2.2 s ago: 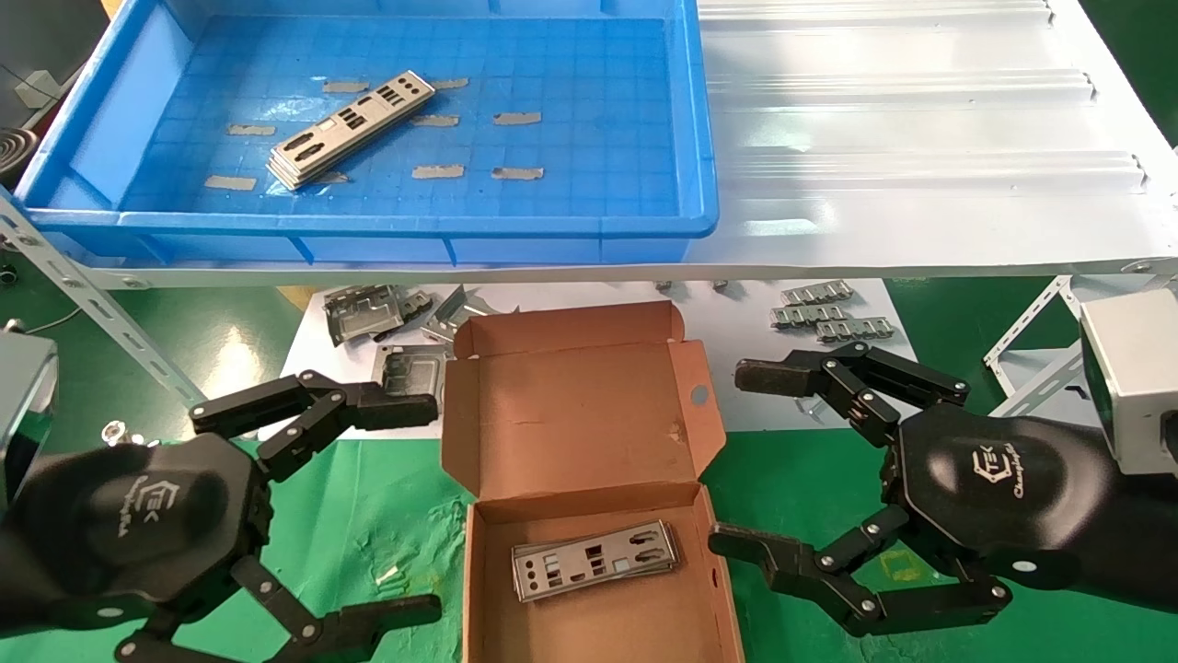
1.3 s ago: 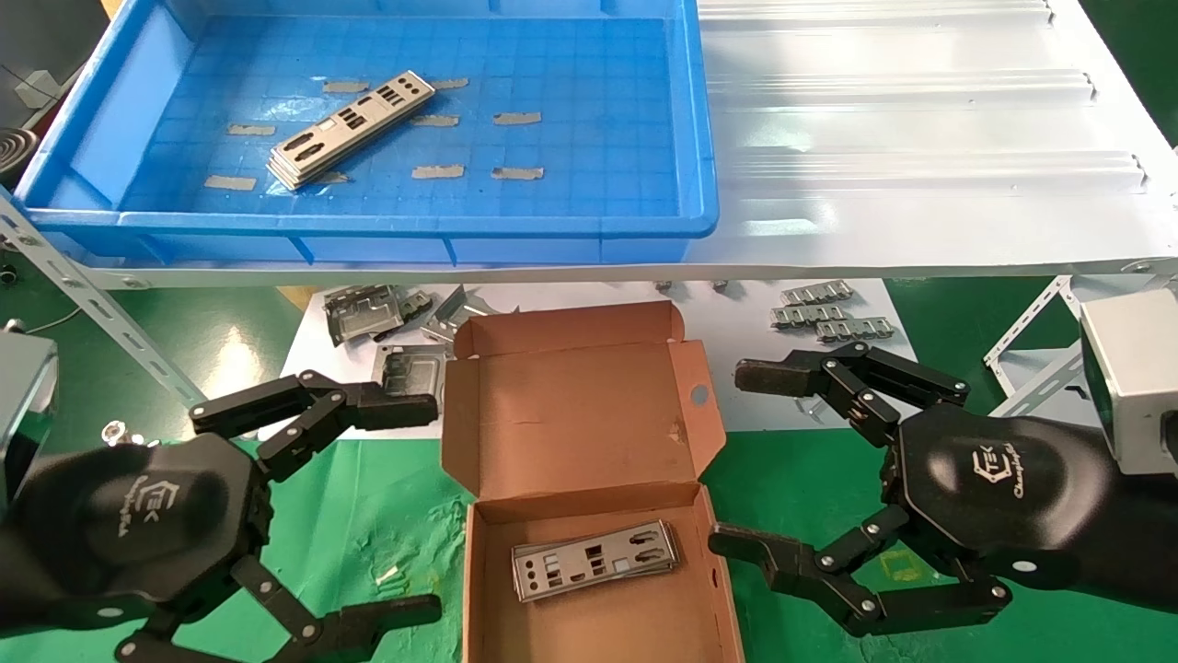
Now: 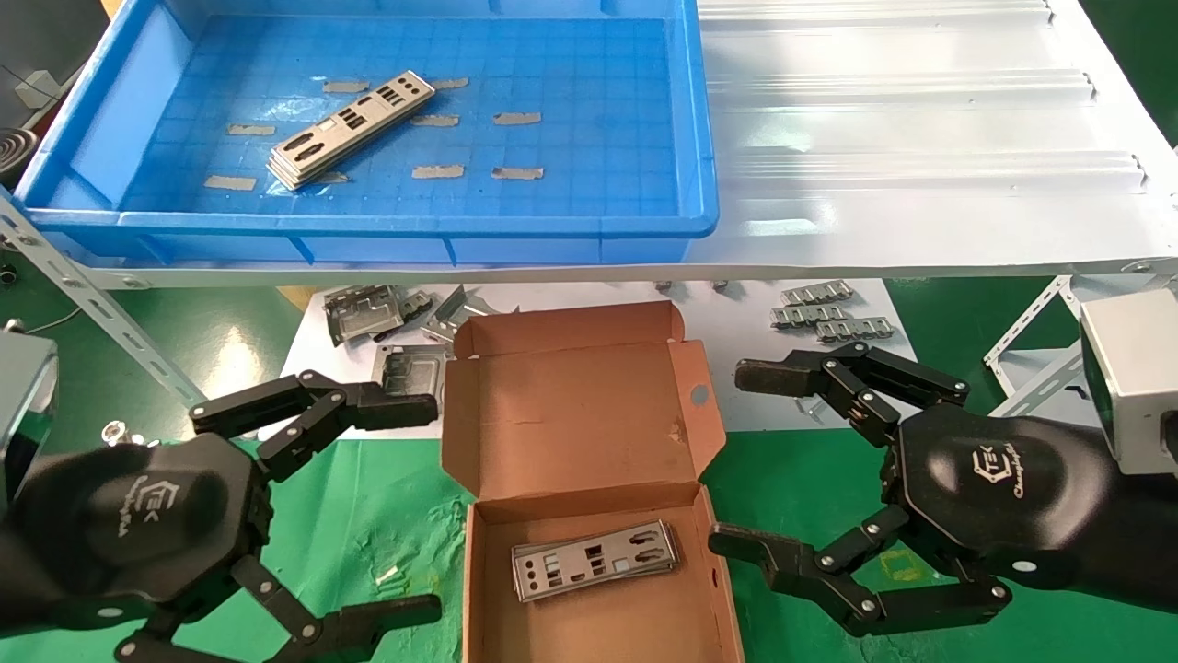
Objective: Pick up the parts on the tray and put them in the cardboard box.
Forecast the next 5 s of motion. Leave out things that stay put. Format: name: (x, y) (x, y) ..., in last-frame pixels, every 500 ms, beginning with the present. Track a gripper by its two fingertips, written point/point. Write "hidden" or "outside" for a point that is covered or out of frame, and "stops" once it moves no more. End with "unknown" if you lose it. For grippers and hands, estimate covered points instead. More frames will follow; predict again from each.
robot's left gripper: (413, 590)/(413, 430) (413, 590)/(413, 430) (413, 590)/(412, 430) (413, 590)/(413, 430) (413, 590)/(413, 430) (413, 590)/(412, 430) (413, 590)/(412, 430) (413, 590)/(413, 430) (413, 587)/(412, 428) (439, 362)/(412, 248) (453, 143)/(403, 83)
robot's right gripper: (780, 528)/(792, 396) (780, 528)/(792, 396) (780, 528)/(792, 396) (779, 525)/(790, 397) (768, 506)/(778, 408) (757, 475)/(762, 430) (756, 456)/(757, 445) stops

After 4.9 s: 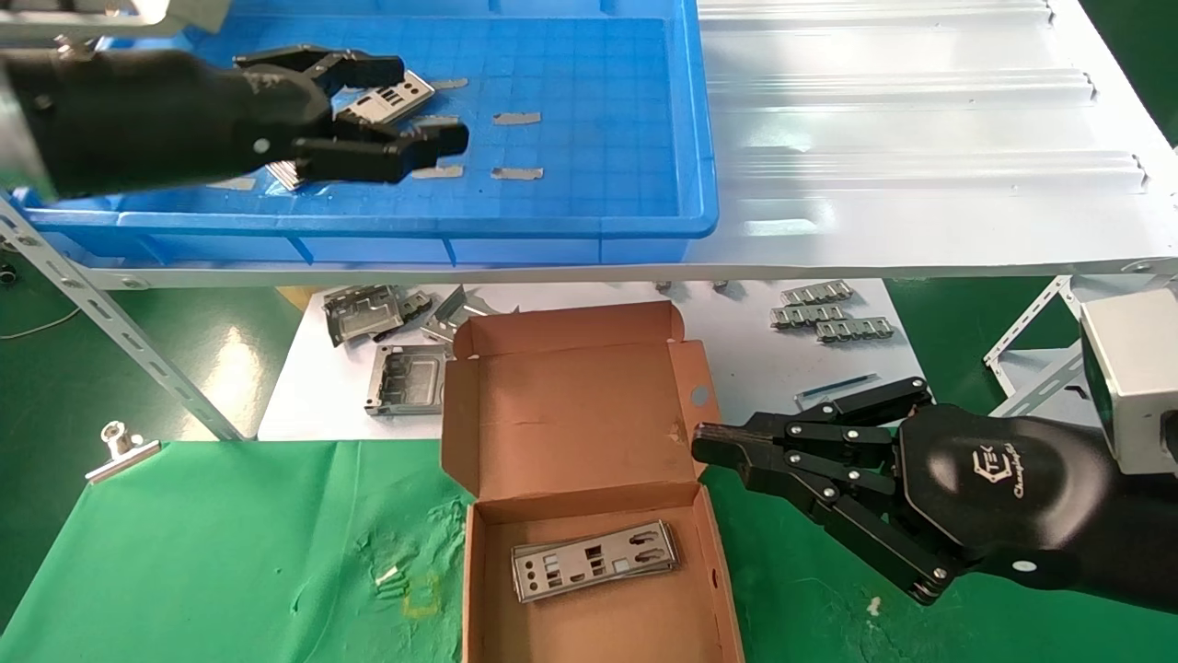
metal I/O shield plate: (352, 125) (352, 125) (353, 125) (356, 124) (357, 123) (357, 123) (357, 106) (356, 84) (355, 62) (433, 103) (500, 284)
robot's left gripper: (452, 162)/(404, 96) (444, 112)/(391, 54) (416, 112)/(359, 62) (403, 101)/(340, 58) (412, 101)/(351, 57) (416, 113)/(357, 70) (417, 125)/(370, 90) (409, 113)/(382, 92) (402, 61)/(380, 44) (477, 73)/(460, 48) (519, 241)/(512, 206)
robot's right gripper: (756, 454)/(757, 448) (756, 454)/(757, 447) (756, 466)/(760, 436) (764, 498)/(773, 412) (777, 522)/(788, 399) stops

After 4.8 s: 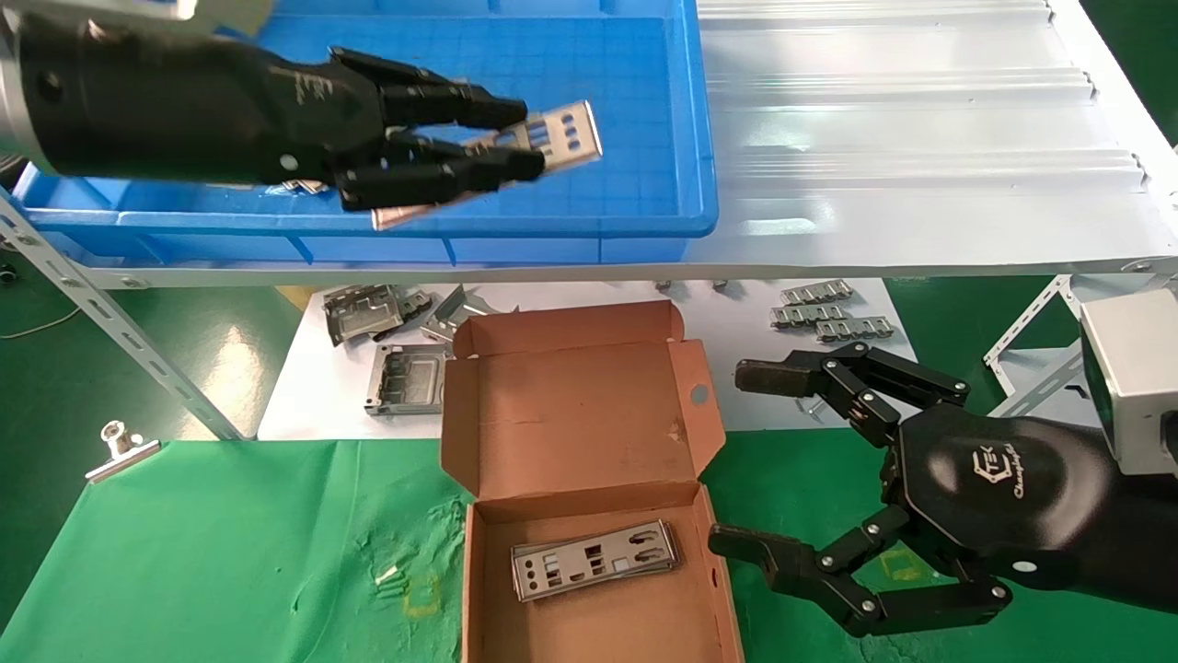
metal I/O shield plate: (484, 166) (525, 460) (582, 534) (576, 533) stops
robot's left gripper: (512, 151)/(501, 119) (547, 416)/(543, 379) (597, 522)/(592, 491) (606, 545)/(599, 516) (618, 557)/(605, 512) (621, 559)/(602, 480) (607, 557)/(587, 464) (568, 541)/(549, 441) (517, 539)/(502, 425) (458, 560)/(450, 422) (409, 598)/(410, 435)

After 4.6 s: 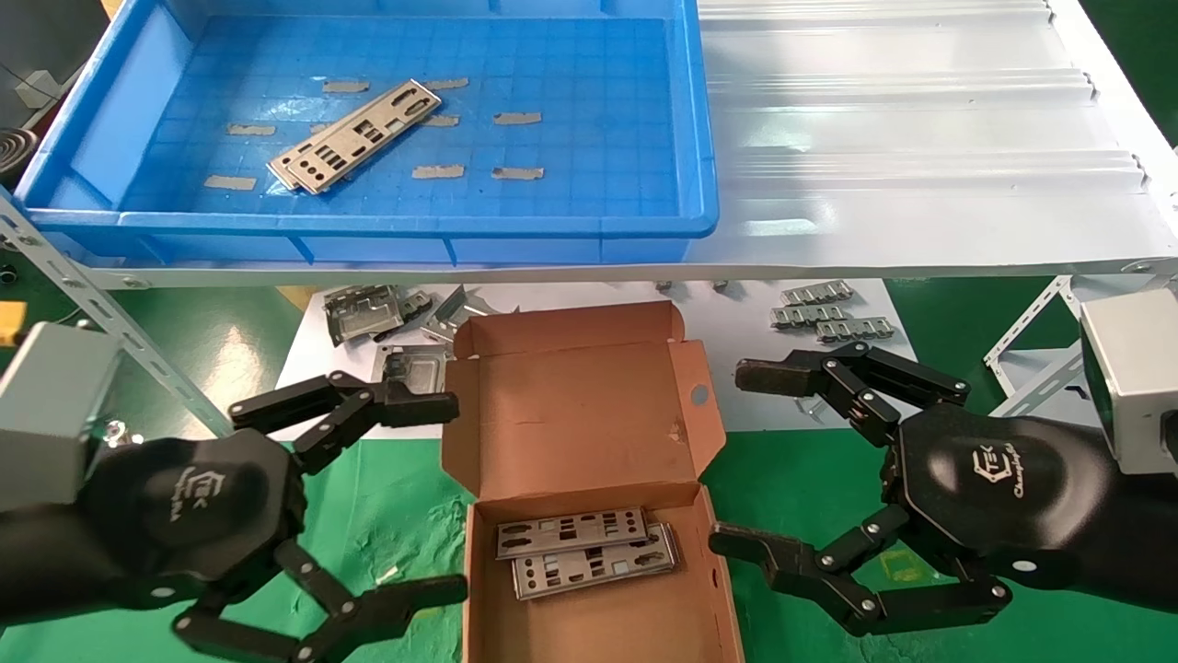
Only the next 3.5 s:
robot's left gripper: (446, 568)/(440, 424) (407, 601)/(408, 436) (410, 597)/(411, 434) stops

